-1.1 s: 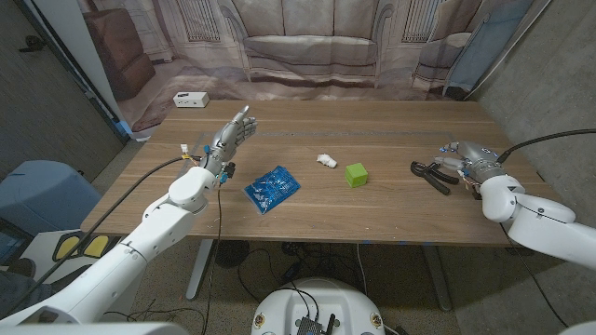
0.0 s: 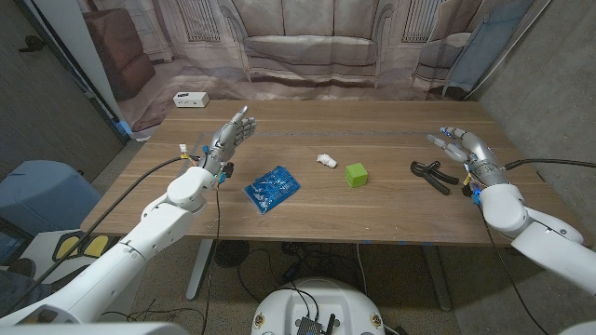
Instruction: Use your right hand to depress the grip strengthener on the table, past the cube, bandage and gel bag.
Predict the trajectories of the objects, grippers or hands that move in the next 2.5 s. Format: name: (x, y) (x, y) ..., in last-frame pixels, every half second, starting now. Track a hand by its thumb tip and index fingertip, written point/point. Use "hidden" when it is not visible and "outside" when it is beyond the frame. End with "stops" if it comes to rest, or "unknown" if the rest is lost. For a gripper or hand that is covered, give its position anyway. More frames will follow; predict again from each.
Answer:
left robot hand: (246, 107)/(253, 119) (248, 105)/(256, 117) (250, 103)/(258, 114) (251, 100)/(261, 112) (254, 99)/(264, 110) (255, 99)/(266, 109)
right robot hand: (428, 137)/(441, 129) (426, 134)/(436, 123) (423, 131)/(431, 117) (420, 128)/(426, 111) (404, 129)/(410, 113) (392, 129)/(398, 115)

